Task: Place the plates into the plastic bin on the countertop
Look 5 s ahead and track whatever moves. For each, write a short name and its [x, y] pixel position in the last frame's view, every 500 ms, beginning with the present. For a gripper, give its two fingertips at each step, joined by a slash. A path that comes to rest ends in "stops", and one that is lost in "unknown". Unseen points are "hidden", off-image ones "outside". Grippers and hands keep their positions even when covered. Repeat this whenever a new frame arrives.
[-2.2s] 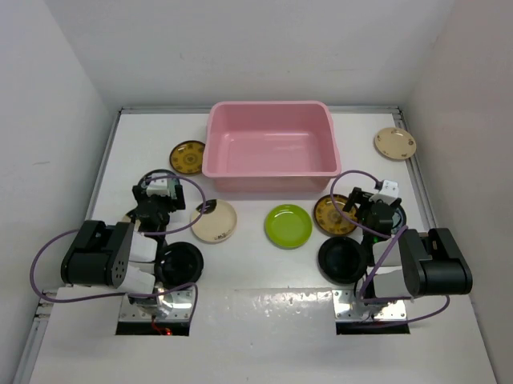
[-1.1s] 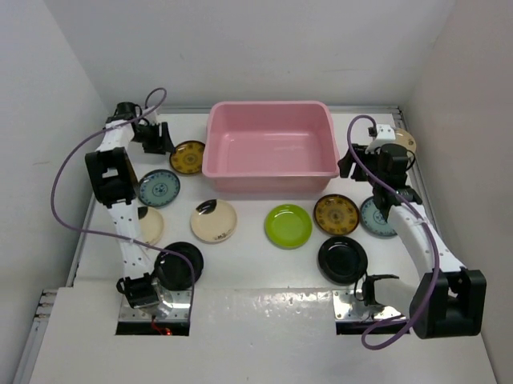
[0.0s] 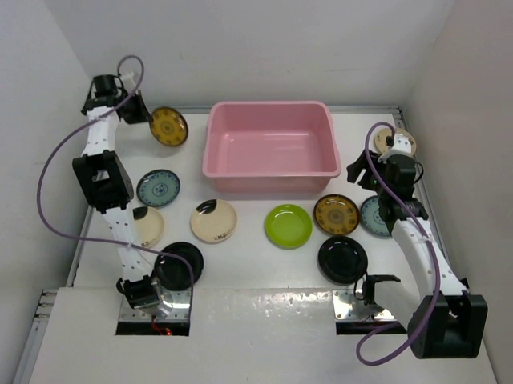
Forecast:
yellow patterned plate: [168, 126] [232, 145] [262, 156] [260, 158] [260, 158] [260, 158] [260, 158] [260, 158] [260, 158] hidden hidden
yellow patterned plate: [336, 214] [336, 214] [336, 214] [336, 214] [346, 210] [356, 176] [339, 123] [269, 140] [261, 155] stops
robot's left gripper: [153, 119]/[153, 119] [228, 97]/[228, 97] [248, 144]/[248, 144] [242, 129]/[251, 133] [211, 94]/[223, 98] [181, 98]/[194, 99] [133, 111]/[147, 110] [130, 128]/[143, 127] [130, 143]/[145, 143] [140, 182]/[153, 183] [145, 183]/[145, 183]
robot's right gripper: [350, 167]/[368, 171] [364, 172]/[382, 183] [362, 191]/[377, 205] [350, 220]/[360, 232] [356, 223]/[356, 223] [396, 192]/[396, 192] [346, 119]/[346, 119] [283, 139]/[283, 139] [273, 145]/[288, 148] [276, 130]/[294, 132] [282, 121]/[300, 121]

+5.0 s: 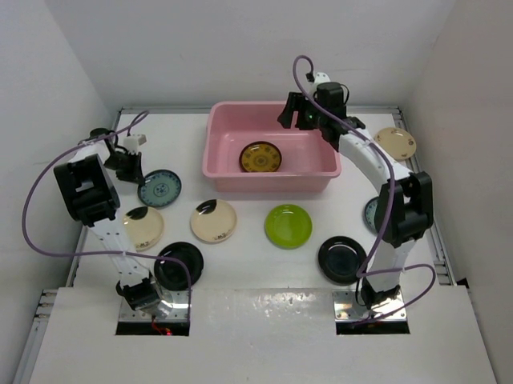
blue patterned plate: [159, 188] [158, 160] [158, 137] [193, 104] [260, 139] [259, 158] stops
cream floral plate: [395, 143] [395, 143] [395, 143] [395, 143] [395, 143] hidden hidden [395, 143] [393, 141] [387, 138] [369, 124]
robot's left gripper: [144, 184]/[144, 184] [141, 154]/[141, 154] [141, 131]/[141, 131] [200, 81]/[200, 81] [244, 126]/[244, 126] [242, 136]/[250, 139] [236, 116]/[248, 122] [209, 107]/[222, 114] [201, 107]/[215, 113] [197, 105]/[211, 112] [191, 104]/[205, 110]
robot's right gripper: [281, 118]/[300, 118] [298, 130]/[316, 131] [305, 135]/[323, 137] [316, 134]/[334, 137] [340, 140]/[358, 146] [355, 139]/[372, 151] [383, 150]/[390, 166] [393, 146]/[396, 161] [395, 151]/[395, 162] [392, 153]/[392, 153] [387, 132]/[387, 132]

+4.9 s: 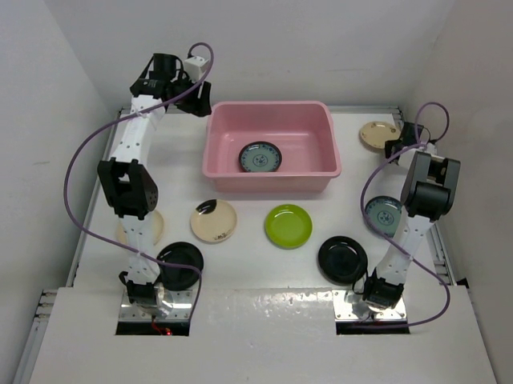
cream floral plate: [380, 135] [339, 95] [287, 112] [264, 144] [260, 155] [260, 156] [260, 156] [260, 156] [260, 156] [260, 156] hidden
cream plate with black patch: [139, 229] [139, 229] [139, 229] [139, 229] [139, 229] [139, 229] [145, 232] [138, 192] [171, 125] [240, 113] [253, 142]
robot's left gripper: [195, 105]/[209, 111] [173, 99]/[188, 103] [161, 109]/[177, 112] [161, 110]/[176, 112] [143, 132]/[161, 135] [113, 216]/[129, 217] [126, 233]/[127, 233] [120, 200]/[120, 200] [120, 112]/[120, 112] [235, 112]/[235, 112] [241, 132]/[248, 135]
robot's right gripper: [388, 148]/[388, 148] [369, 105]/[369, 105] [294, 112]/[294, 112] [286, 148]/[286, 148] [270, 148]/[286, 150] [273, 135]/[291, 135] [277, 140]/[296, 139] [300, 137]/[319, 141] [351, 139]/[366, 151] [390, 172]/[400, 190] [396, 184]/[405, 205]

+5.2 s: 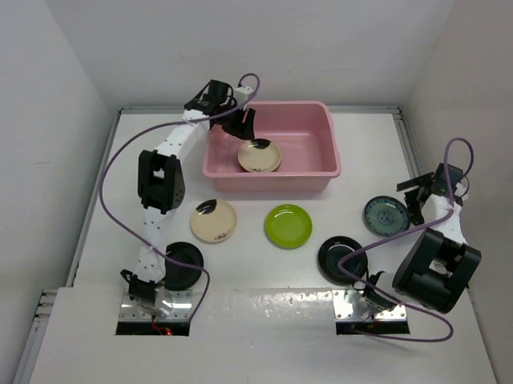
blue patterned plate: [386, 217] [385, 213] [383, 202] [387, 161] [324, 139] [261, 137] [259, 151] stops
black plate: [342, 259] [342, 259] [342, 259] [342, 259] [342, 259] [342, 259] [342, 259] [342, 259] [342, 259] [338, 243] [336, 231]
robot's left gripper: [242, 131]/[254, 137] [233, 117]/[246, 124] [209, 106]/[223, 113] [198, 109]/[213, 114] [186, 108]/[202, 113] [166, 112]/[182, 115] [165, 112]/[181, 115] [165, 112]/[181, 115] [165, 112]/[181, 116] [160, 112]/[177, 116] [155, 114]/[172, 118]
robot's right gripper: [400, 192]/[408, 214] [392, 231]/[399, 250] [393, 218]/[393, 218] [399, 186]/[399, 186] [337, 126]/[337, 126] [279, 140]/[279, 140] [267, 136]/[288, 142] [361, 176]/[384, 188] [348, 238]/[369, 253] [352, 249]/[356, 251] [352, 243]/[356, 246]

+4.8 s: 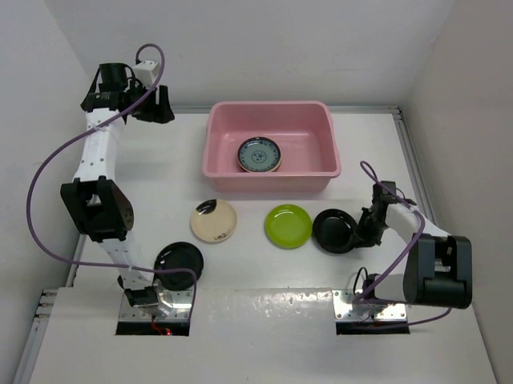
black plate: [335, 231] [342, 227] [356, 217] [373, 135] [266, 136] [259, 151] stops
black plate: [179, 266] [179, 266] [179, 266] [179, 266] [179, 266] [179, 266] [179, 266] [179, 266] [178, 266] [173, 238] [151, 163]
robot's left gripper: [156, 113]/[172, 116] [156, 114]/[173, 118] [156, 114]/[173, 118] [147, 116]/[164, 119] [137, 136]/[155, 138] [137, 141]/[154, 142] [150, 201]/[160, 210] [167, 239]/[172, 251] [171, 248]/[172, 250] [161, 224]/[161, 224] [130, 169]/[130, 169]
robot's right gripper: [353, 244]/[355, 245] [348, 241]/[352, 244] [366, 232]/[366, 232] [392, 153]/[392, 153] [281, 130]/[281, 130] [275, 143]/[279, 144] [271, 147]/[284, 150] [278, 139]/[294, 141] [297, 142]/[313, 145] [310, 140]/[327, 144] [320, 144]/[335, 150]

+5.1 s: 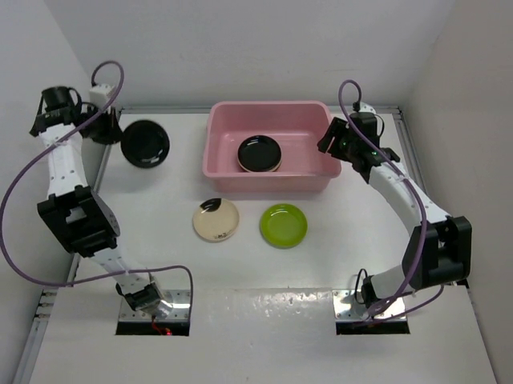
black plate: [145, 143] [243, 126] [255, 148] [260, 152] [260, 152] [260, 152] [260, 152] [260, 152] hidden hidden hidden
green plate: [283, 226] [283, 226] [283, 226] [283, 226] [281, 225] [275, 224] [266, 199] [257, 142] [260, 150] stops
robot's left gripper: [127, 136]/[127, 136] [227, 115]/[227, 115] [239, 131]/[245, 135] [232, 119]/[245, 128] [177, 116]/[194, 124] [153, 139]/[171, 144] [143, 141]/[161, 145] [135, 147]/[154, 150] [131, 148]/[149, 149] [128, 148]/[147, 150] [119, 156]/[140, 157]
robot's right gripper: [321, 143]/[336, 149] [322, 148]/[338, 153] [325, 153]/[343, 157] [307, 190]/[323, 189] [294, 229]/[309, 230] [300, 230]/[300, 230] [280, 170]/[280, 170] [279, 139]/[279, 139] [272, 141]/[288, 145] [248, 161]/[263, 159] [233, 226]/[245, 227]

